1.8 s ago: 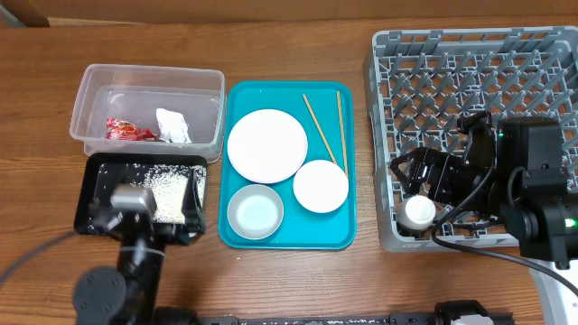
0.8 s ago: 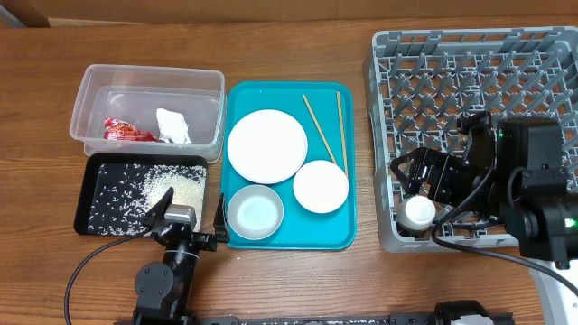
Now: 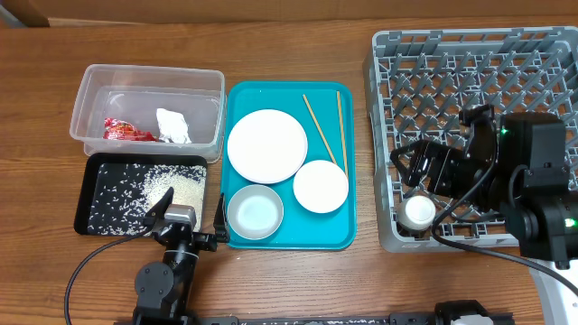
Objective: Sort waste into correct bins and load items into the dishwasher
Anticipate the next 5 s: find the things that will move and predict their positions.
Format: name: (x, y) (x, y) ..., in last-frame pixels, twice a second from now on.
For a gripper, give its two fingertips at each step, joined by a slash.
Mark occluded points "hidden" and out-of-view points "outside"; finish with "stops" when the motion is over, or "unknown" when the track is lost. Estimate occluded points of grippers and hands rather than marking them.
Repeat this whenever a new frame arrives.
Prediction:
grey bowl: (255, 212) (255, 212) (255, 212) (253, 206) (308, 165) (390, 144) (470, 130) (504, 120) (506, 114) (503, 112) (490, 115)
robot's right gripper: (392, 155)/(433, 164) (310, 199)/(347, 193) (272, 214)/(292, 213) (280, 214)/(282, 215) (326, 171)/(326, 171) (490, 129)/(490, 130) (512, 138)/(512, 138) (518, 135)/(518, 135) (508, 125)/(508, 125) (514, 121)/(514, 121) (500, 126)/(500, 126)

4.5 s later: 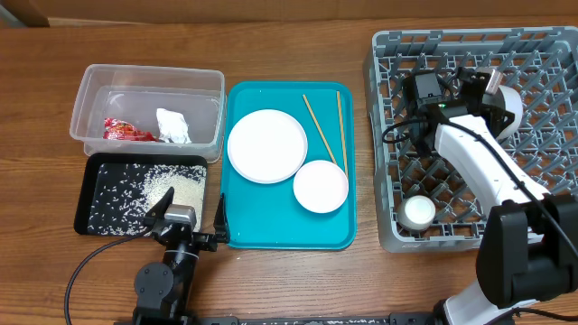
grey bowl: (503, 112) (490, 115) (454, 125) (446, 131) (446, 131) (446, 131) (446, 131) (446, 131) (446, 131) hidden hidden
pale pink bowl: (321, 186) (321, 186) (321, 186) (321, 186) (321, 186) (406, 165) (491, 144) (576, 124) (552, 119) (525, 121) (498, 128)
robot's right gripper: (514, 121)/(514, 121) (500, 126)/(500, 126) (450, 135)/(477, 134) (328, 171)/(360, 169) (343, 201)/(350, 202) (382, 153)/(382, 154) (541, 120)/(541, 120) (575, 147)/(575, 147) (556, 135)/(557, 135) (535, 134)/(544, 137) (444, 129)/(468, 130)

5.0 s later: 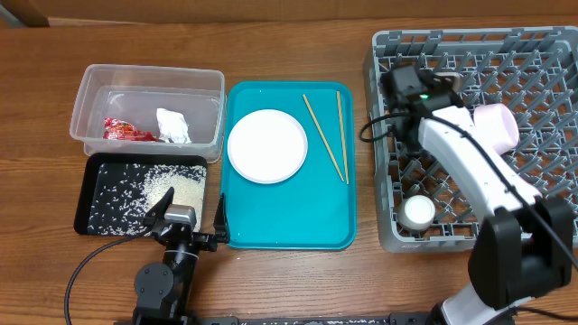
pale pink plate: (267, 146) (267, 147) (266, 155) (290, 138) (399, 65) (495, 35) (467, 48) (455, 61) (451, 65) stops
robot's right gripper: (435, 128)/(460, 129) (294, 152)/(322, 151) (299, 157)/(314, 158) (314, 154)/(315, 154) (480, 85)/(480, 85) (523, 59)/(523, 59) (487, 62)/(492, 62) (392, 75)/(425, 67) (310, 148)/(334, 138) (325, 154)/(333, 152) (322, 156)/(332, 151)

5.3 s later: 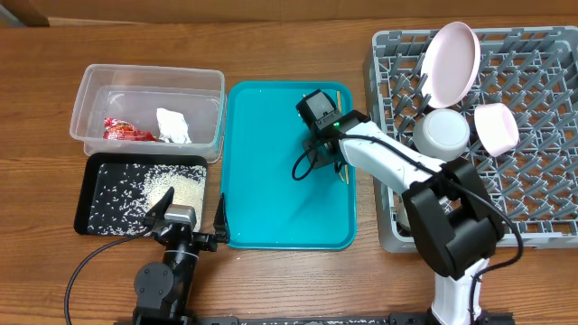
wooden chopstick: (323, 137) (317, 135) (318, 125) hidden hidden hidden hidden hidden hidden hidden hidden
wooden chopstick: (342, 137) (342, 137) (342, 137) (342, 137) (342, 137) (342, 137) (343, 137) (340, 140) (343, 130) (373, 102) hidden
teal tray: (288, 165) (288, 165) (288, 165) (288, 165) (288, 165) (287, 166) (281, 169) (276, 172) stops
clear plastic bin: (149, 111) (149, 111) (149, 111) (149, 111) (149, 111) (148, 111) (139, 111) (135, 112) stops
robot's right gripper: (321, 152)/(333, 147) (324, 158)/(324, 158) (355, 107)/(355, 107) (390, 124)/(406, 122) (323, 128)/(341, 123) (336, 136)/(354, 132) (336, 142)/(344, 141) (340, 146)/(342, 146) (342, 142)/(342, 141) (370, 99)/(371, 99) (386, 114)/(408, 111)

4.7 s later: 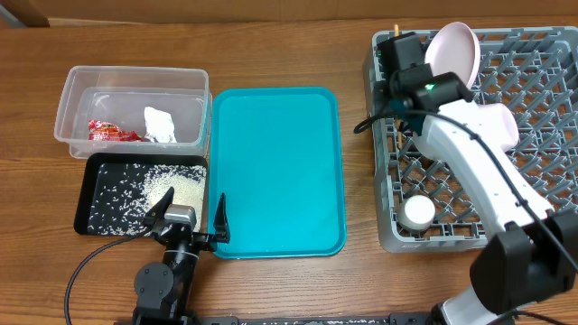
robot's right gripper: (398, 97)/(399, 97) (371, 112)/(374, 112) (328, 134)/(328, 134) (337, 150)/(337, 150) (344, 152)/(344, 152) (327, 112)/(333, 111) (335, 122)/(390, 109) (364, 139)/(422, 129) (455, 155)/(526, 148) (429, 189)/(485, 187) (415, 188)/(465, 185)

